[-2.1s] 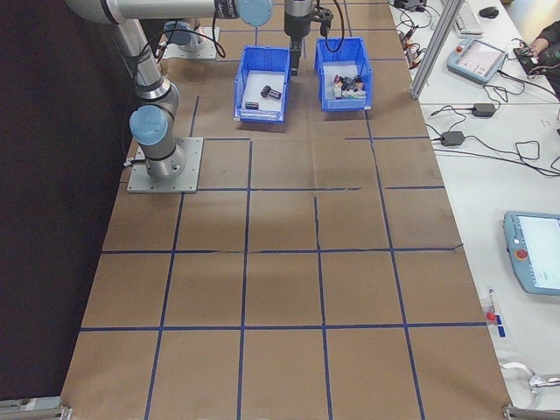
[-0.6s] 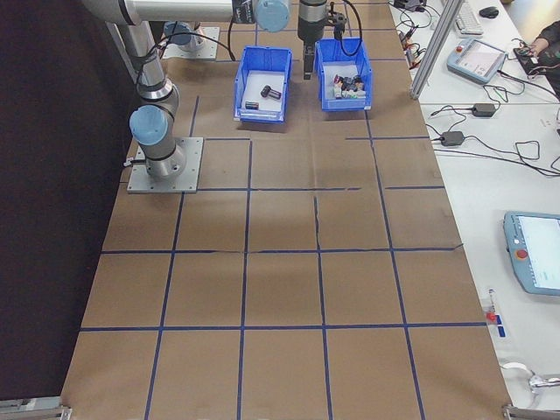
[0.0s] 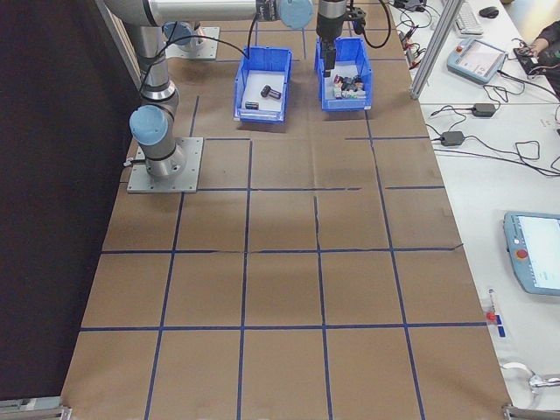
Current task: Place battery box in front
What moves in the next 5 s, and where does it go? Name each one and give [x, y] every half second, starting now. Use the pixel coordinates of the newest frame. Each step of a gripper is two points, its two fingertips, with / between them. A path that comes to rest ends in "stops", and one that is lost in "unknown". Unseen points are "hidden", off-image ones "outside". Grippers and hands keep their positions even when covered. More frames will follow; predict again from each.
blue bin with colorful buttons: [343, 74] [343, 74] [343, 74] [343, 74] [343, 74] [343, 74] [343, 74] [345, 74] [349, 73] [357, 80] [369, 95]
right gripper: [327, 76]/[328, 66] [325, 61]/[334, 56] [323, 46]/[341, 46] [321, 37]/[345, 41] [318, 47]/[340, 49] [314, 57]/[336, 57] [313, 64]/[331, 62] [319, 60]/[325, 60] [323, 57]/[328, 57] [330, 62]/[335, 62] [340, 75]/[345, 75]
left gripper: outside outside outside outside outside outside [219, 54]/[245, 54] [223, 60]/[247, 60] [225, 63]/[249, 62] [228, 65]/[248, 65] [234, 68]/[243, 68]

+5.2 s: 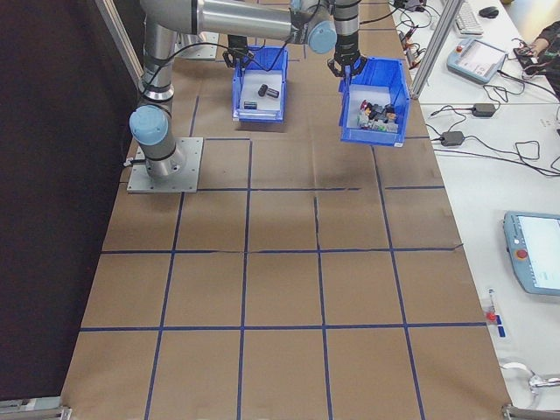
blue bin with black batteries: [261, 84] [272, 70] [299, 66] [328, 62] [345, 64] [347, 74] [347, 84] [344, 88] stops
blue bin with colorful buttons: [374, 102] [355, 124] [345, 132] [337, 139] [332, 144] [332, 144] [331, 144] [328, 143] [313, 138] [298, 132] [285, 127]
right gripper: [345, 81]/[349, 81] [322, 101]/[327, 101] [312, 110]/[316, 110] [303, 118]/[307, 118] [297, 123]/[302, 123] [297, 123]/[302, 123] [297, 123]/[302, 123] [294, 122]/[298, 122] [281, 117]/[285, 117] [268, 112]/[272, 112] [256, 107]/[260, 107]
left gripper: [236, 69]/[241, 69] [246, 55]/[250, 55] [273, 52]/[277, 52] [302, 51]/[306, 51] [319, 54]/[323, 54] [320, 64]/[325, 64] [320, 70]/[328, 70] [315, 68]/[335, 67] outside outside outside

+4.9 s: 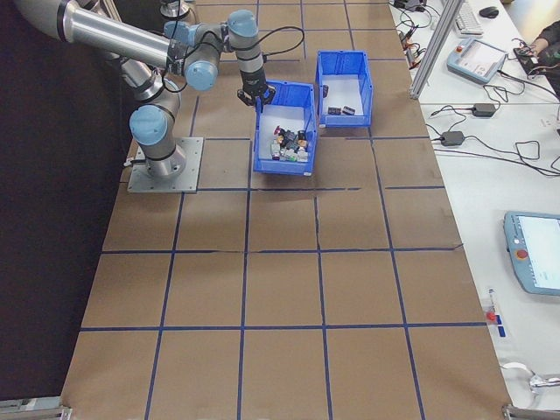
blue bin with colorful buttons: [285, 128] [280, 116] [276, 106] [276, 101] [276, 96] stops
right gripper: [256, 108]/[261, 108] [251, 98]/[256, 98] [247, 89]/[251, 89] [248, 84]/[252, 84] [249, 79]/[254, 79] [248, 79]/[253, 79] [246, 79]/[251, 79] [244, 78]/[255, 77] [241, 77]/[262, 73] [261, 72]/[282, 77] [281, 68]/[296, 81]

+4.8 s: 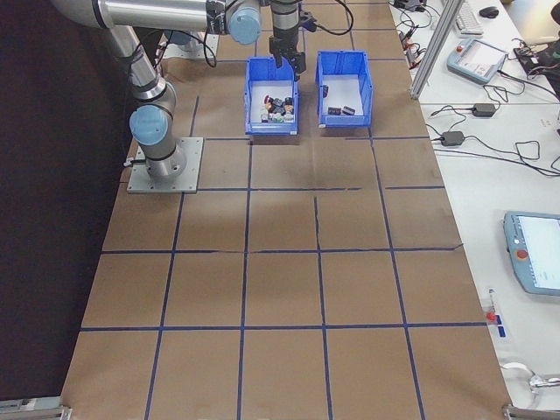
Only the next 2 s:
right gripper: [278, 67]/[297, 81] [285, 70]/[296, 82] [292, 72]/[295, 84] [297, 74]/[297, 85] [298, 74]/[298, 86]

